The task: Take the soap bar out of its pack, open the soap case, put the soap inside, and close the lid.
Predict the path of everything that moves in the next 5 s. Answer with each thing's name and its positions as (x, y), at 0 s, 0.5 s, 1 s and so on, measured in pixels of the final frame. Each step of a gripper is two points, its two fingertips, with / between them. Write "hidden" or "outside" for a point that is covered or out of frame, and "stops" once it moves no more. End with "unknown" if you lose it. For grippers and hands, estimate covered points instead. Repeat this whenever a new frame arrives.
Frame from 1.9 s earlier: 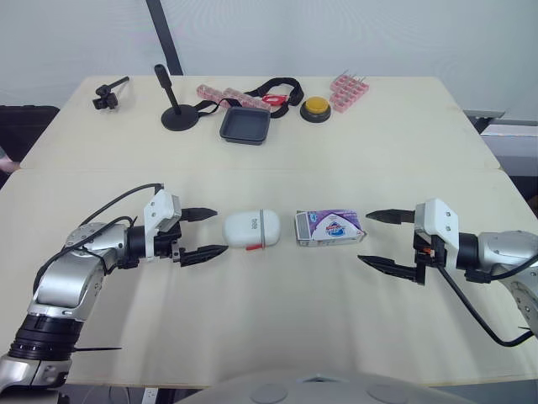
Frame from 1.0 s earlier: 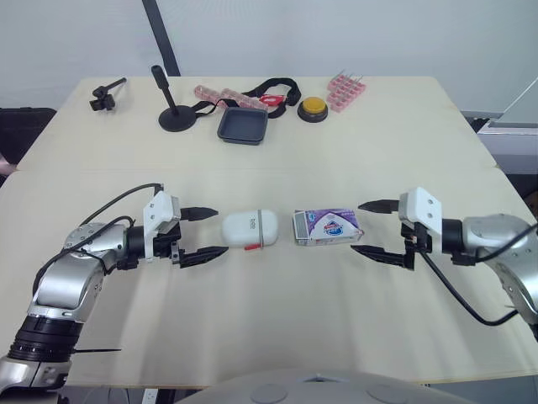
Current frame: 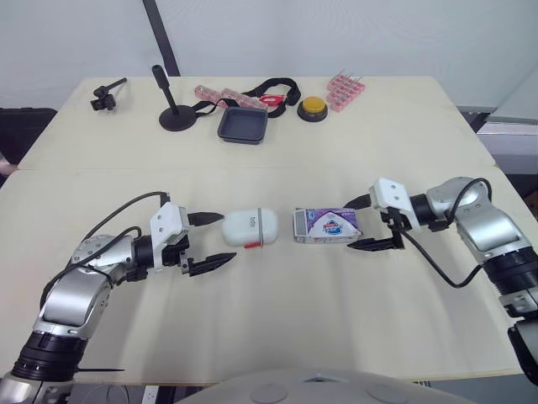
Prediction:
purple and white soap carton: (327, 226) (328, 226) (327, 227) (341, 231) (353, 229) (364, 220) (384, 207) (403, 194) (412, 194) (418, 199) (423, 202)
right gripper: (343, 207)/(346, 246) (338, 210)/(339, 250) (341, 212)/(338, 248) (357, 213)/(355, 249) (372, 212)/(369, 247) (383, 207)/(378, 239) (401, 200)/(391, 228) (419, 193)/(405, 216) (408, 198)/(396, 228) (389, 206)/(382, 246) (370, 215)/(368, 263)

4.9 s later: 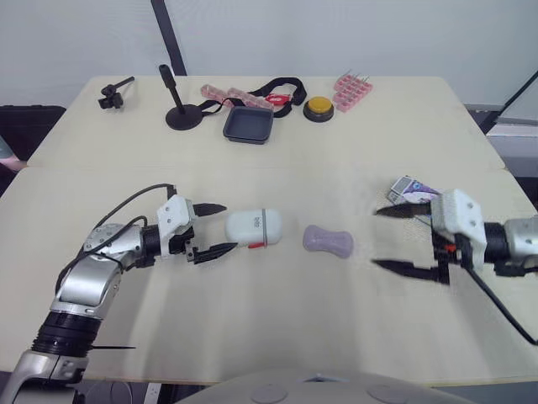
white soap case body: (245, 227) (245, 227) (245, 227) (247, 227) (247, 230) (235, 234) (241, 239) (246, 243) (248, 243) (247, 240) (242, 235)
white soap case lid: (272, 226) (272, 226) (272, 226) (274, 226) (274, 229) (264, 233) (270, 237) (277, 241) (280, 240) (289, 232) (309, 213)
left gripper: (227, 208)/(238, 243) (226, 209)/(235, 245) (233, 206)/(239, 242) (245, 209)/(246, 244) (250, 211)/(248, 247) (238, 215)/(237, 253) (243, 219)/(244, 259) (248, 223)/(252, 265) (250, 223)/(254, 265) (249, 221)/(253, 262) (243, 216)/(248, 256)
right gripper: (374, 213)/(371, 260) (351, 224)/(355, 274) (338, 211)/(337, 258) (339, 215)/(335, 259) (340, 214)/(336, 258) (336, 204)/(321, 232) (305, 219)/(299, 236) (274, 234)/(278, 240) (268, 237)/(273, 240) (276, 229)/(281, 233) (297, 210)/(301, 215)

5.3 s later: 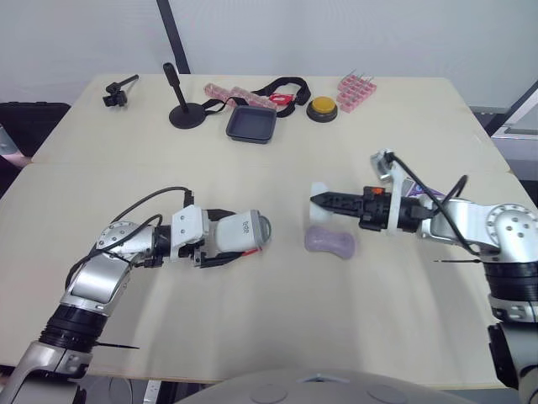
purple and white soap carton: (423, 202) (434, 208) (430, 207) (434, 208) (435, 208) (426, 204) stops
white soap case body: (240, 232) (250, 231) (253, 227) (256, 227) (252, 226) (244, 229) (236, 232) (234, 233) (245, 232) (247, 234) (236, 234)
white soap case lid: (321, 202) (406, 233) (415, 256) (417, 257) (416, 256) (409, 252) (409, 252) hidden hidden hidden hidden
grey slotted soap tray: (246, 233) (255, 231) (259, 228) (261, 227) (257, 227) (251, 230) (244, 233) (241, 234) (255, 234) (263, 237) (267, 240)
left gripper: (239, 214)/(245, 252) (249, 213)/(253, 251) (252, 210)/(256, 247) (255, 208)/(259, 247) (252, 208)/(255, 246) (244, 211)/(246, 249) (236, 214)/(237, 254) (234, 213)/(233, 253) (247, 212)/(244, 251) (249, 215)/(245, 252) (238, 215)/(234, 253)
right gripper: (309, 199)/(314, 205) (391, 232)/(394, 235) (398, 250)/(401, 252) (410, 239)/(414, 240) (372, 185)/(367, 224) (348, 188)/(342, 231) (340, 204)/(338, 247) (330, 210)/(327, 256) (330, 213)/(326, 258) (328, 219)/(324, 264) (325, 220)/(322, 265)

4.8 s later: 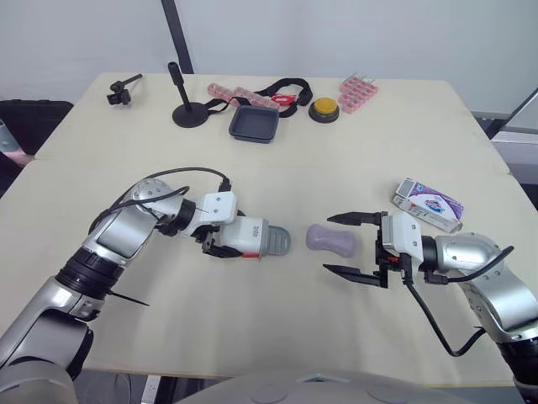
white soap case body: (245, 236) (222, 232) (203, 226) stops
left gripper: (247, 217)/(243, 254) (224, 213)/(219, 250) (204, 208)/(204, 245) (196, 212)/(198, 249) (186, 196)/(188, 235) (219, 201)/(221, 242) (253, 211)/(257, 253) (254, 213)/(258, 257) (256, 213)/(260, 256) stops
right gripper: (326, 219)/(322, 264) (324, 221)/(321, 265) (326, 217)/(323, 260) (325, 208)/(321, 252) (324, 211)/(321, 255) (330, 217)/(330, 261) (334, 222)/(337, 265) (330, 222)/(331, 261) (328, 220)/(328, 256) (327, 222)/(327, 250) (325, 223)/(325, 245)

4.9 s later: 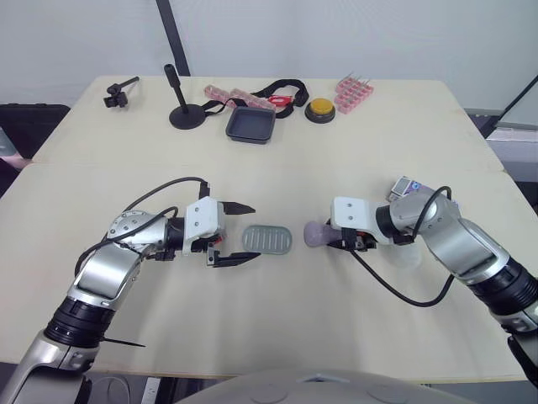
purple soap bar: (329, 234) (326, 234) (289, 224) (276, 231) (265, 237) stops
left gripper: (256, 210)/(261, 253) (249, 210)/(254, 251) (235, 200)/(240, 241) (227, 205)/(232, 245) (220, 208)/(225, 249) (222, 205)/(227, 246) (226, 201)/(232, 241) (220, 193)/(226, 231) (200, 205)/(205, 241) (194, 215)/(202, 251) (196, 215)/(204, 251)
right gripper: (325, 223)/(325, 245) (324, 223)/(323, 245) (288, 212)/(287, 237) (273, 219)/(273, 242) (261, 223)/(262, 248) (263, 213)/(265, 251) (295, 211)/(293, 255) (306, 205)/(300, 249) (297, 200)/(291, 244) (290, 203)/(286, 250) (291, 204)/(287, 250)

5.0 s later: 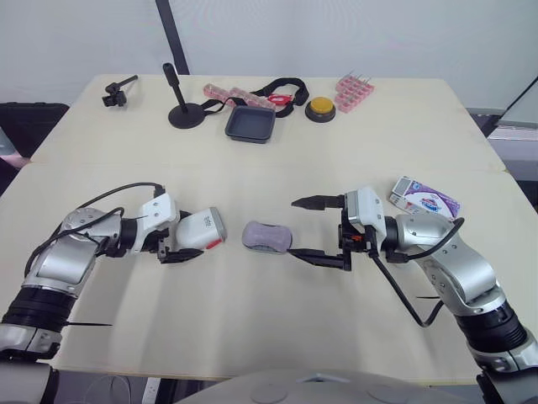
purple soap bar: (266, 237) (266, 237) (266, 237) (266, 237) (264, 237) (264, 237) (264, 237) (263, 234) (287, 233) (319, 234) (317, 235)
white soap case body: (201, 229) (202, 229) (204, 231) (208, 231) (210, 232) (207, 237) (205, 240) (205, 239) (207, 238) (225, 237) (248, 237)
grey slotted soap tray: (266, 239) (266, 239) (266, 239) (266, 239) (264, 239) (264, 239) (264, 239) (263, 237) (287, 235) (318, 237) (315, 237)
left gripper: (196, 215)/(204, 251) (197, 215)/(207, 249) (200, 216)/(209, 251) (204, 215)/(214, 252) (208, 213)/(213, 254) (205, 218)/(210, 259) (204, 221)/(208, 261) (204, 220)/(208, 261) (207, 219)/(211, 260) (226, 217)/(228, 259) (249, 217)/(249, 258)
right gripper: (291, 204)/(287, 250) (291, 204)/(286, 251) (293, 207)/(289, 251) (294, 213)/(291, 255) (288, 215)/(287, 253) (277, 220)/(276, 257) (271, 221)/(271, 257) (271, 221)/(269, 251) (296, 221)/(294, 248) (328, 221)/(327, 251) (324, 221)/(324, 252)

